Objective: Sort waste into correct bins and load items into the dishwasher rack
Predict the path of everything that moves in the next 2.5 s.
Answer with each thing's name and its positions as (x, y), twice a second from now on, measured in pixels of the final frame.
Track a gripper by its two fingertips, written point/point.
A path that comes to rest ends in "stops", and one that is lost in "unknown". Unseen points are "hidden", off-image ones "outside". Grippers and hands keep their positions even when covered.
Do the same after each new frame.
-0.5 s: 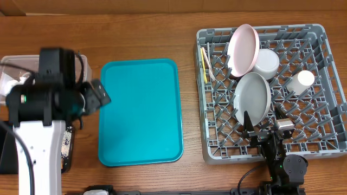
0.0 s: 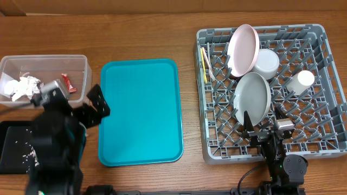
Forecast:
robot's left gripper: (67, 98)/(97, 86) (82, 108)/(112, 106) (88, 117)/(116, 113) stops

